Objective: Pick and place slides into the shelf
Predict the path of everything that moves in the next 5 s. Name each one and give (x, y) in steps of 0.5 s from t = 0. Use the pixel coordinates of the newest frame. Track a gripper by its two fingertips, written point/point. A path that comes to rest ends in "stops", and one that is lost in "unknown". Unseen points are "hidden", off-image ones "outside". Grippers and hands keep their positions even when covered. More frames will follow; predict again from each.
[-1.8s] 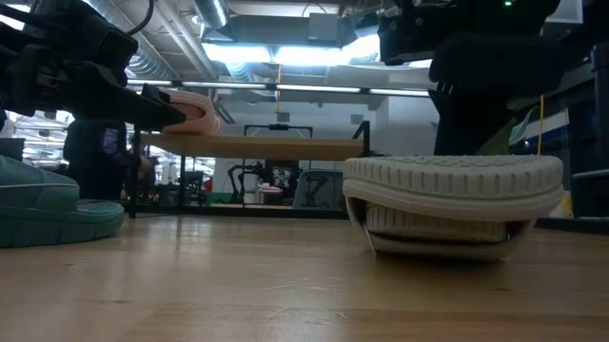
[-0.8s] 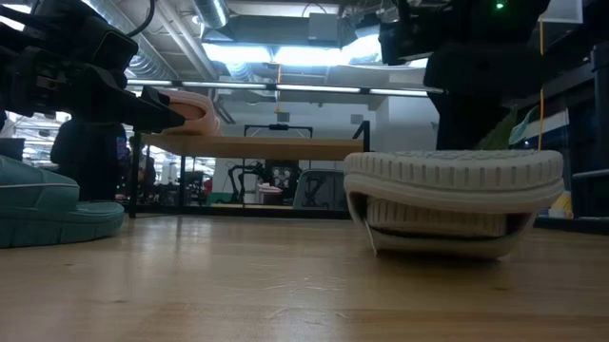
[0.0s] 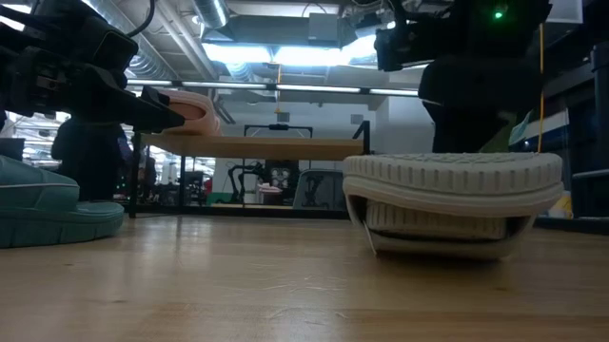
beige pair of slides: (451, 202) (442, 200) (435, 201) (433, 201) (407, 198) (383, 180) (373, 168) (367, 165) (354, 148) (324, 99) (297, 60)
robot's right gripper: (432, 197)/(435, 189) (422, 194)/(426, 187) (426, 193)/(428, 189) (427, 192)/(427, 191) (412, 160)/(412, 160) (392, 121)/(392, 121) (384, 118)/(384, 118) (376, 114)/(376, 114) (368, 111)/(369, 111) (338, 61)/(338, 61) (306, 29)/(306, 29)

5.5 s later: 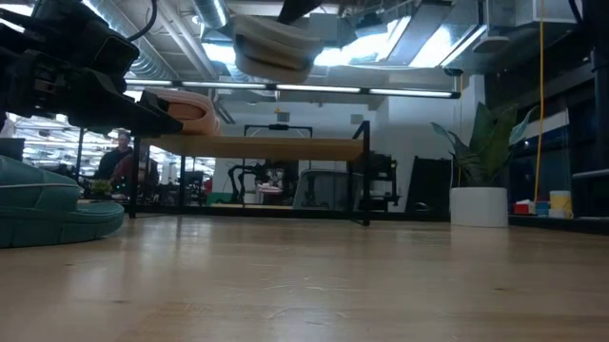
beige pair of slides: (276, 48) (269, 61) (268, 80) (268, 99) (261, 107) (253, 112) stops
robot's left gripper: (180, 126)/(158, 121) (180, 127)/(158, 121) (180, 127)/(158, 121) (180, 128)/(158, 122) (179, 128)/(157, 122) (179, 128)/(157, 122) (179, 128)/(157, 121) (179, 128)/(157, 121) (179, 128)/(157, 121) (180, 125)/(158, 117) (180, 108)/(156, 99)
robot's right gripper: (281, 30)/(281, 30) (274, 43)/(274, 43) (271, 58)/(271, 58) (272, 74)/(272, 74) (264, 87)/(264, 87) (267, 93)/(267, 93) (270, 100)/(270, 100) (269, 107)/(269, 107) (262, 107)/(265, 108) (262, 51)/(267, 56) (251, 15)/(252, 20)

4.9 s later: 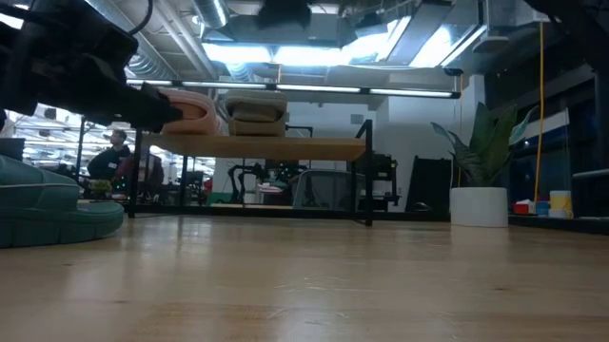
robot's left gripper: (181, 114)/(158, 105) (162, 79)/(128, 65) (160, 76)/(126, 64) (156, 74)/(119, 62) (130, 50)/(78, 33) (17, 80)/outside outside outside outside (0, 163)/outside outside
robot's right gripper: (259, 29)/(260, 34) (199, 14)/(202, 21) outside (349, 1)/(343, 9) outside/(357, 1) stops

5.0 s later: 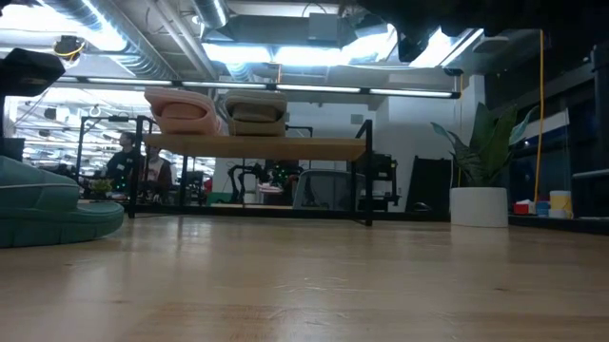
green pair of slides: (43, 206) (43, 206) (51, 184) (90, 96) (155, 74) (194, 60) (202, 59) (208, 59) (231, 55) (260, 49) (286, 43)
robot's left gripper: outside outside (18, 138)/(16, 138) (148, 85)/(148, 85) (226, 63)/(226, 63) (246, 62)/(246, 62) (247, 60)/(247, 60) (249, 58)/(249, 58) (252, 52)/(253, 52) (253, 49)/(254, 49) outside
robot's right gripper: outside/(357, 2) outside/(357, 3) outside outside outside (268, 11)/(283, 20) (243, 35)/(262, 37) (265, 63)/(281, 61) (269, 67)/(280, 64) (275, 68)/(276, 67) (283, 74)/(284, 74)

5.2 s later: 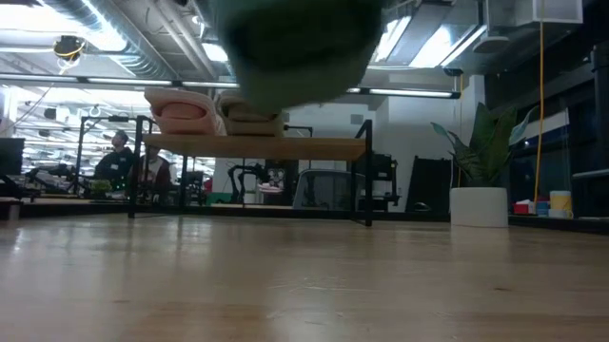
green pair of slides: (297, 40) (307, 40) (318, 41) (324, 48) (322, 67) (320, 86) (319, 96) (318, 102) (317, 109) stops
robot's left gripper: outside (213, 40)/(210, 37) (205, 64)/(199, 60) (213, 66)/(206, 63) (214, 70)/(207, 66) (212, 74)/(205, 70) (212, 73)/(205, 70) (212, 74)/(205, 71) (212, 75)/(205, 71) (212, 75)/(205, 71) (213, 70)/(206, 66)
robot's right gripper: (293, 54)/(294, 54) outside (325, 13)/(326, 13) (327, 51)/(328, 52) (326, 83)/(327, 83) (324, 98)/(324, 98) (323, 107)/(324, 107) (319, 114)/(320, 114) (320, 115)/(322, 116) (318, 114)/(325, 115) (321, 74)/(329, 80)

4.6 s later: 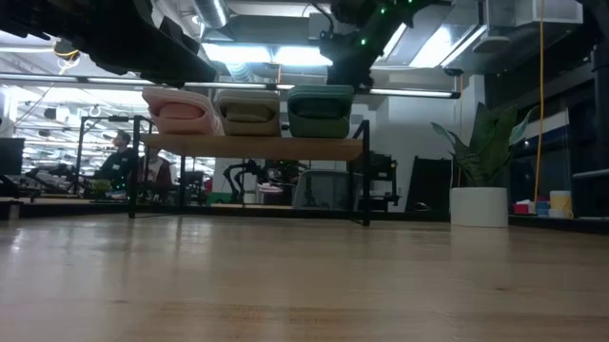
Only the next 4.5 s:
robot's left gripper: (212, 75)/(205, 71) (213, 58)/(206, 54) outside (164, 1)/outside (172, 41)/(169, 38) (172, 58)/(169, 55) (174, 91)/(171, 89) stops
robot's right gripper: (321, 110)/(329, 112) (321, 65)/(328, 73) outside/(319, 4) outside outside/(355, 8) outside/(418, 14) (465, 48)/(447, 63) (510, 18)/(484, 36) (516, 45)/(490, 59) (515, 58)/(489, 70)

